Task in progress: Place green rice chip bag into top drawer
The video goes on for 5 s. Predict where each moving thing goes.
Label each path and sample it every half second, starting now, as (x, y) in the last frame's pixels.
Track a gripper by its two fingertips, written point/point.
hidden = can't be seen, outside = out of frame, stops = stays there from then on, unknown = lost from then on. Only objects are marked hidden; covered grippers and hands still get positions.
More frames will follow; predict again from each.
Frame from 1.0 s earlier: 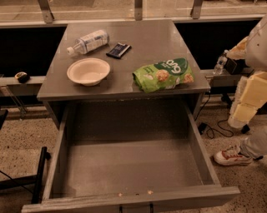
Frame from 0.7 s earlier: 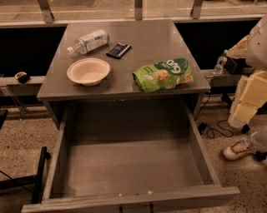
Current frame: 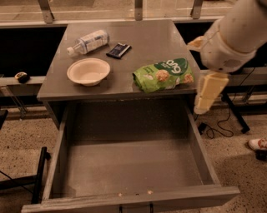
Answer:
green rice chip bag: (164, 75) (164, 75) (164, 75) (163, 72) (163, 70) (165, 77) (175, 80) (191, 93) (183, 125) (172, 136) (166, 143)
robot gripper: (188, 46)/(199, 111) (160, 58)/(175, 111) (131, 69)/(151, 110) (130, 72)/(144, 101) (130, 73)/(140, 96) (130, 77)/(139, 96) (138, 75)/(145, 92) (154, 80)/(159, 97) (151, 111)/(155, 126) (142, 123)/(146, 137) (136, 131)/(141, 144)

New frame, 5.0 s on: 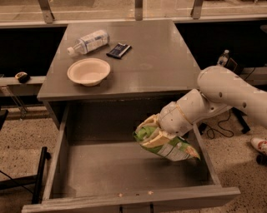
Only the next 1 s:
robot gripper: (136, 131)/(141, 144) (136, 132)/(141, 145) (137, 133)/(142, 150)

